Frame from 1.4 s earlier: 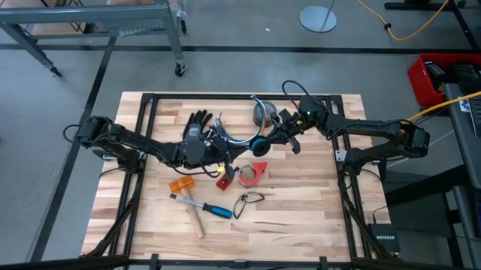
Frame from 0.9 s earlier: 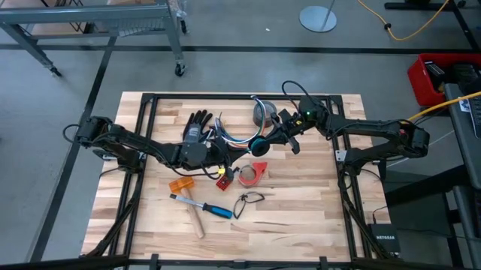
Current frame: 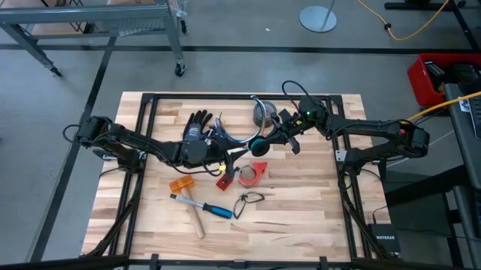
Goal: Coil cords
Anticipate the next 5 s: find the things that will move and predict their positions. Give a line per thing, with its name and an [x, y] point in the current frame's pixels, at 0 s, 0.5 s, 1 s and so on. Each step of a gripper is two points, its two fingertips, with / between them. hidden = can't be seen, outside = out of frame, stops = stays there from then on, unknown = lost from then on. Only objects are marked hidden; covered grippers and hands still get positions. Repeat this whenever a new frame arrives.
round teal and black wire spool: [260, 146] [260, 146] [260, 146] [260, 146] [249, 146] [225, 146] [207, 158] [200, 167] [195, 168] [197, 168] [199, 168]
robot's left gripper: [247, 145]/[248, 150] [247, 141]/[250, 147] [250, 141]/[251, 146] [250, 145]/[250, 145] [248, 145]/[248, 145] [225, 144]/[225, 144] [200, 157]/[200, 157] [194, 167]/[194, 167] [190, 171]/[190, 171] [186, 173]/[189, 172] [187, 175]/[189, 175]
robot's right gripper: [263, 142]/[262, 142] [262, 142]/[262, 142] [262, 142]/[262, 142] [263, 142]/[262, 141] [264, 135]/[263, 134] [271, 123]/[271, 122] [278, 122]/[277, 121] [276, 120]/[276, 119] [276, 119]/[275, 118] [276, 119]/[275, 118] [280, 118]/[280, 117]

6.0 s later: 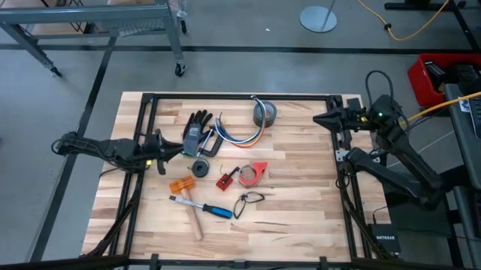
robot's left gripper: [183, 146]/[184, 149] [183, 150]/[183, 154] [181, 160]/[180, 164] [183, 164]/[182, 168] [184, 165]/[183, 169] [184, 165]/[183, 169] [183, 164]/[182, 168] [183, 164]/[182, 168] [183, 163]/[182, 167] [183, 164]/[182, 168] [183, 144]/[184, 148]
robot's right gripper: [312, 118]/[311, 117] [326, 130]/[326, 128] [333, 139]/[333, 137] [332, 140]/[331, 139] [330, 140]/[330, 138] [317, 125]/[317, 123] [305, 131]/[305, 129] [305, 123]/[306, 122] [302, 129]/[302, 128] [297, 144]/[297, 143] [296, 155]/[296, 154]

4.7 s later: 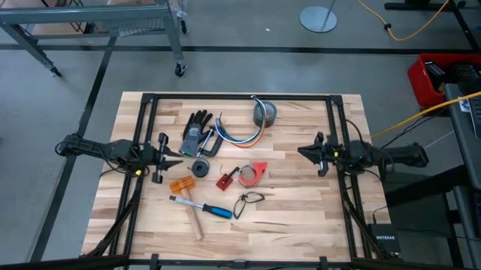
robot's left gripper: [184, 158]/[183, 162] [183, 142]/[184, 145] [185, 163]/[184, 167] stops
robot's right gripper: [297, 150]/[297, 149] [296, 155]/[296, 153] [295, 152]/[296, 150] [295, 161]/[295, 159] stops

